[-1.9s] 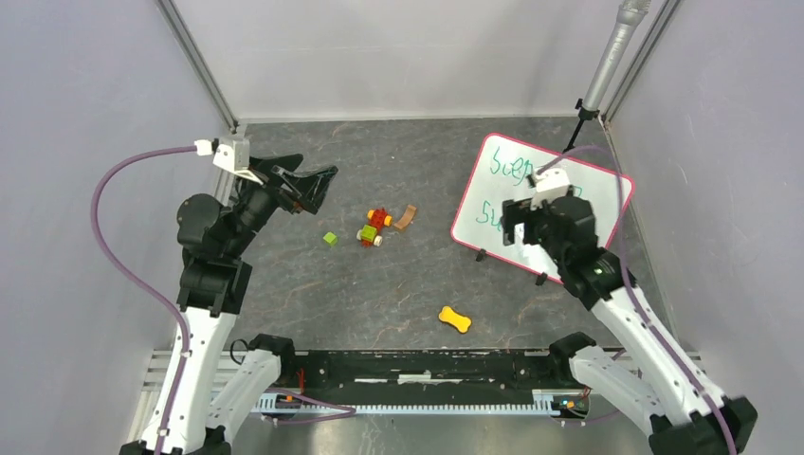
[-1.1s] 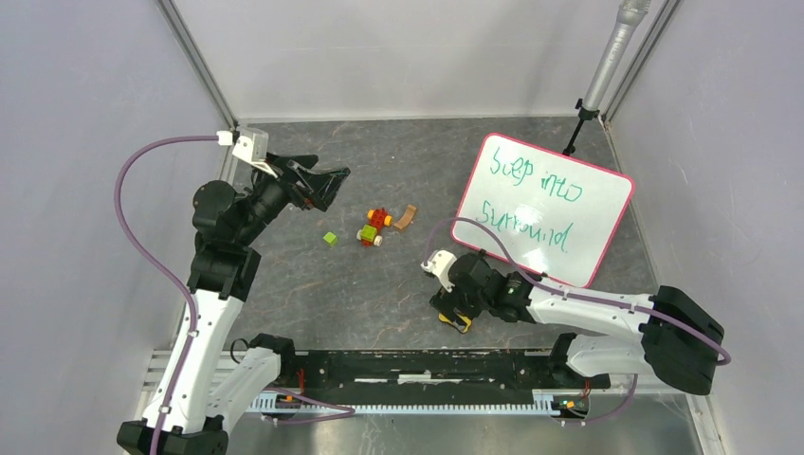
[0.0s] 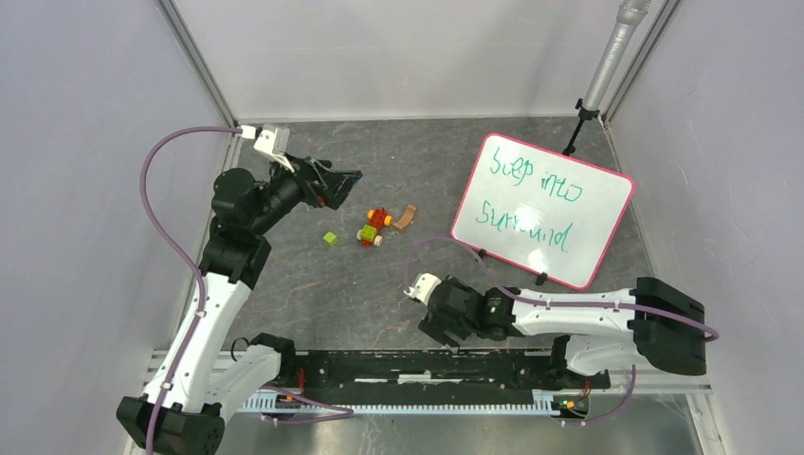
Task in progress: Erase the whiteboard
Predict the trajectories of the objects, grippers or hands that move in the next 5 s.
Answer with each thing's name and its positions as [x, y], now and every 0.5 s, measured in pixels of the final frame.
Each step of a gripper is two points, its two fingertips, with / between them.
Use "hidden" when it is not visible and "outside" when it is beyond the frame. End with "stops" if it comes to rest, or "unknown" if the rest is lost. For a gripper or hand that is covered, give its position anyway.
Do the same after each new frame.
robot's left gripper: [332, 162]/[358, 171] [334, 165]/[360, 173] [335, 167]/[361, 174] [335, 168]/[361, 175] [335, 168]/[361, 175] [340, 169]/[366, 175] [336, 167]/[363, 173] [345, 171]/[372, 179] stops
robot's right gripper: [444, 335]/[460, 306] [449, 327]/[463, 303] [448, 324]/[458, 306] [448, 323]/[455, 311] [450, 322]/[454, 314] [456, 305]/[461, 298] [485, 253]/[493, 249] [509, 185]/[518, 183] [495, 161]/[502, 158] stops

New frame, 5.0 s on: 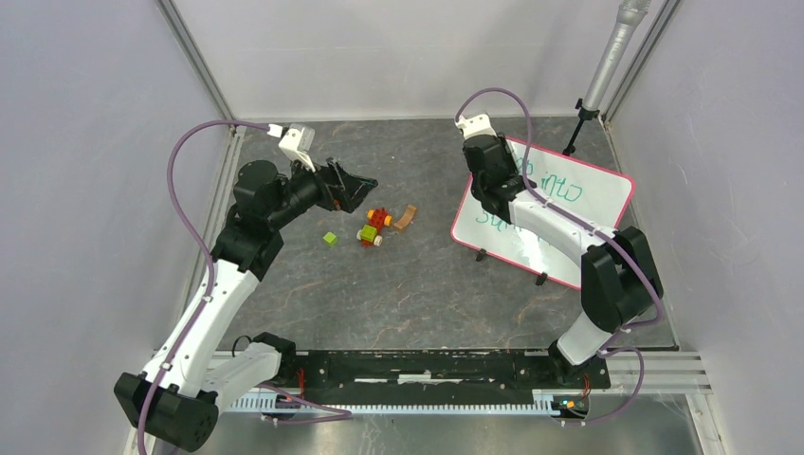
robot's left gripper: [349, 173]/[375, 180] [349, 173]/[375, 181] [352, 174]/[378, 181] [360, 178]/[385, 184] [370, 186]/[393, 190] [410, 203]/[429, 201] [452, 209]/[466, 208] [461, 221]/[467, 221] [463, 233]/[468, 234] [465, 239]/[469, 240] [465, 242]/[470, 243]
robot's right gripper: [492, 162]/[507, 157] [498, 163]/[507, 161] [541, 176]/[550, 175] [513, 180]/[522, 178] [500, 177]/[508, 176] [537, 194]/[546, 194] [531, 199]/[540, 198] [528, 203]/[537, 202] [526, 207]/[535, 206] [523, 195]/[532, 194] [481, 178]/[496, 174]

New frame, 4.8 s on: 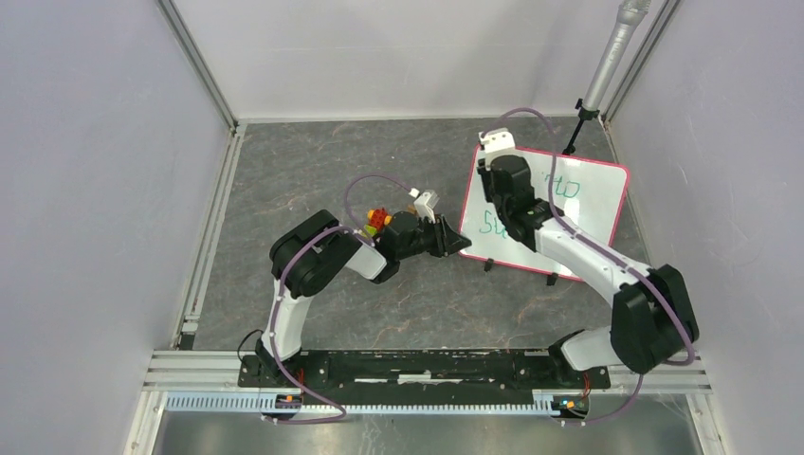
robot's left gripper: [466, 241]/[470, 242] [465, 242]/[469, 243] [465, 242]/[469, 243] [465, 242]/[470, 243] [465, 243]/[469, 243] [466, 241]/[470, 242] [467, 242]/[471, 243] [468, 245]/[472, 246] [469, 245]/[473, 246] [457, 242]/[473, 243] [477, 206]/[483, 206]
robot's right gripper: [491, 177]/[500, 174] [479, 177]/[499, 171] [481, 178]/[496, 174] [513, 176]/[522, 175] [501, 176]/[509, 174] [482, 170]/[490, 168] [532, 163]/[541, 163] [491, 163]/[499, 162] [512, 162]/[521, 161] [516, 170]/[524, 169] [509, 166]/[517, 164]

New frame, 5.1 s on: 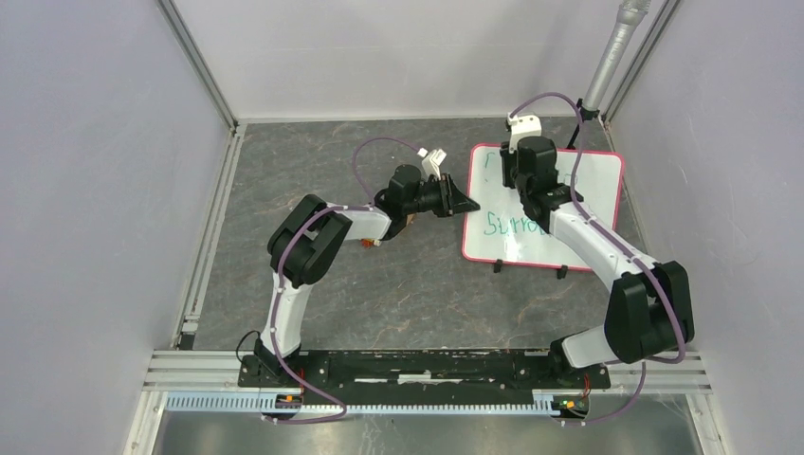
robot's right gripper: [506, 165]/[514, 164] [477, 174]/[485, 172] [512, 175]/[520, 175] [482, 179]/[490, 177] [517, 181]/[525, 180] [478, 180]/[486, 178] [511, 168]/[519, 168] [479, 160]/[488, 158] [496, 155]/[518, 152] [495, 163]/[517, 159] [494, 156]/[513, 152]

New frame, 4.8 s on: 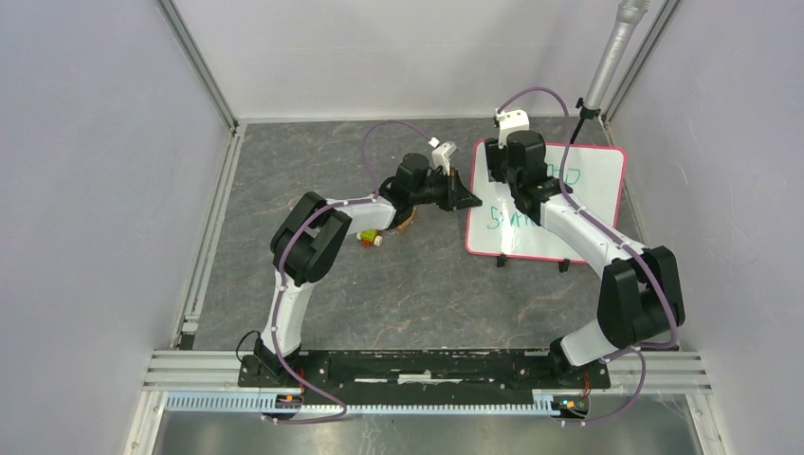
robot's right gripper: [494, 160]/[513, 157] [495, 152]/[508, 149] [479, 145]/[489, 142] [518, 145]/[528, 144] [481, 153]/[491, 151] [501, 150]/[510, 148] [537, 168]/[547, 168] [478, 150]/[487, 148] [513, 152]/[522, 152] [474, 154]/[483, 152] [530, 169]/[539, 169]

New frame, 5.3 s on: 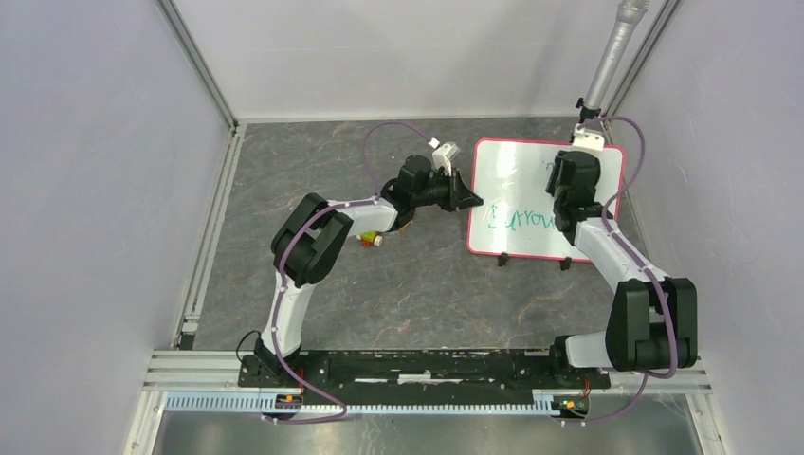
yellow bone-shaped eraser: hidden hidden hidden hidden hidden hidden [520, 165] [550, 190] [540, 201] [559, 206] [531, 208]
robot's right gripper: [560, 175]/[569, 177] [560, 167]/[569, 170] [545, 156]/[554, 159] [573, 165]/[582, 169] [543, 154]/[552, 156] [586, 173]/[594, 177] [520, 163]/[529, 165] [583, 206]/[591, 211] [550, 205]/[558, 209] [572, 211]/[581, 216] [550, 211]/[559, 215]

